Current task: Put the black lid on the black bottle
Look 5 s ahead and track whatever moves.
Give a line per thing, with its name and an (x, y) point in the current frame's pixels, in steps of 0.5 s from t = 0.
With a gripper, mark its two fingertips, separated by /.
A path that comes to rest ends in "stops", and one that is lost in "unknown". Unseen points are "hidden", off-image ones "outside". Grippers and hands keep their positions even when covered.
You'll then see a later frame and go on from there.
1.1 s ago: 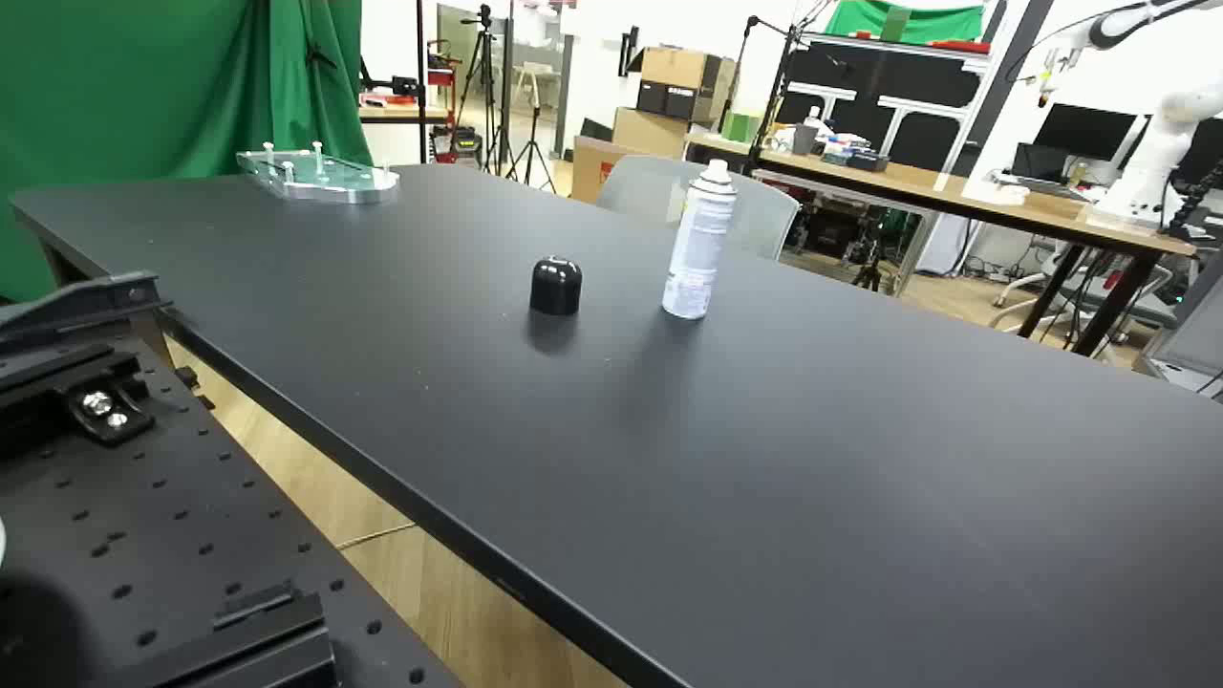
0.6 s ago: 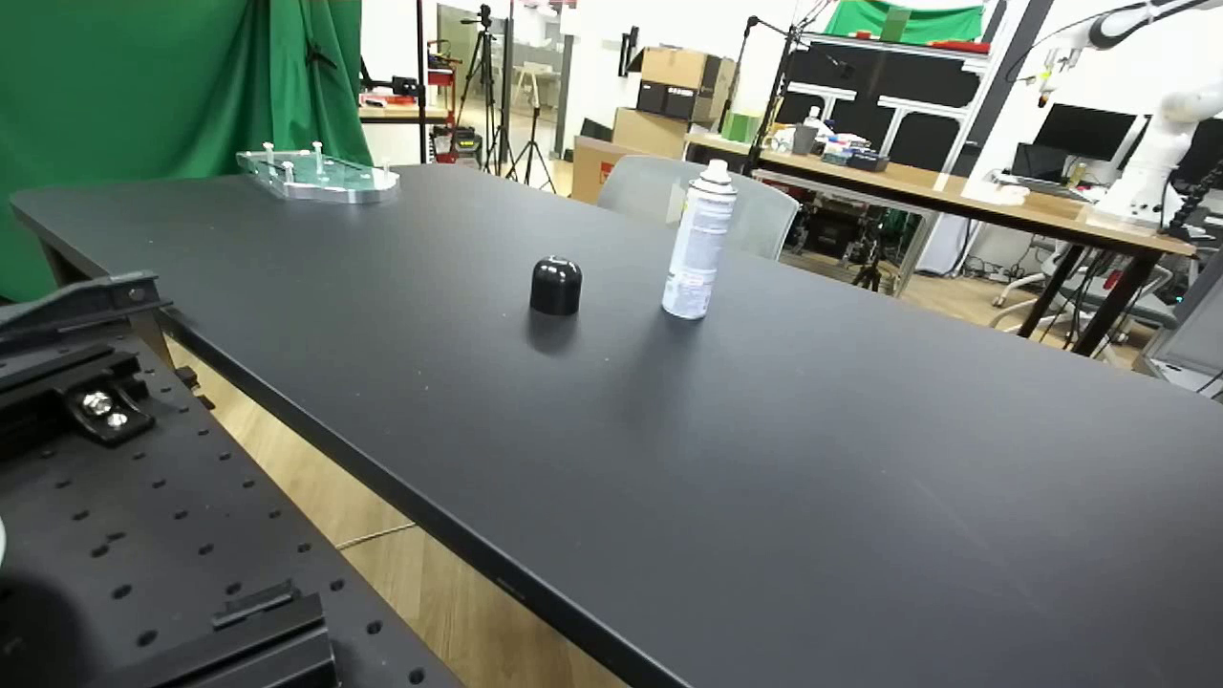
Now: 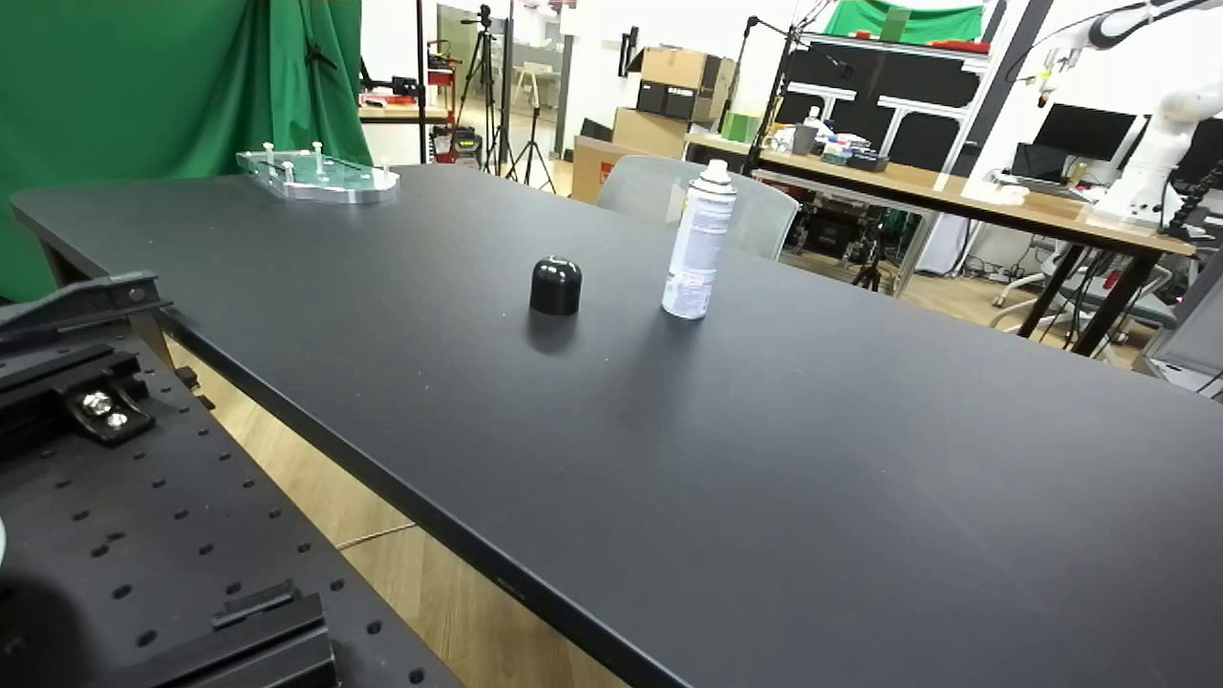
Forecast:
black rounded lid: (556, 287) (556, 287) (556, 287) (556, 287) (556, 287) (556, 287) (557, 287) (575, 259) (612, 198) (650, 133) (692, 101)
gripper: outside outside (612, 133)/(523, 106) (589, 189)/(498, 161) (597, 213)/(506, 192) (591, 255)/(509, 240) (592, 279)/(524, 268) (589, 275)/(545, 269) (633, 208)/(589, 203) (677, 131)/(631, 127) (722, 102)/(673, 96)

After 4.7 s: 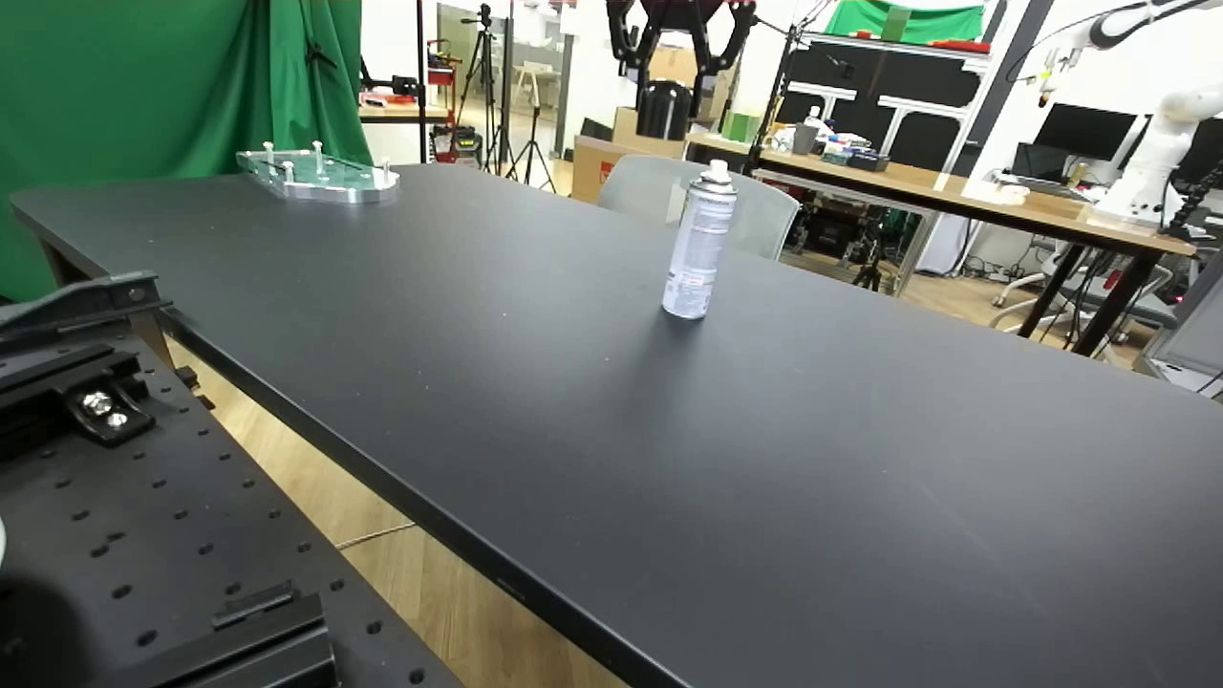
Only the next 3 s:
black rounded lid: (663, 111) (706, 97) (717, 125) (724, 145) (723, 153) (721, 161) (715, 165)
gripper: (691, 117)/(644, 112) (736, 105)/(687, 98) (749, 141)/(702, 133) (752, 152)/(706, 145) (750, 158)/(705, 151) (750, 167)/(704, 159) (757, 171)/(687, 157)

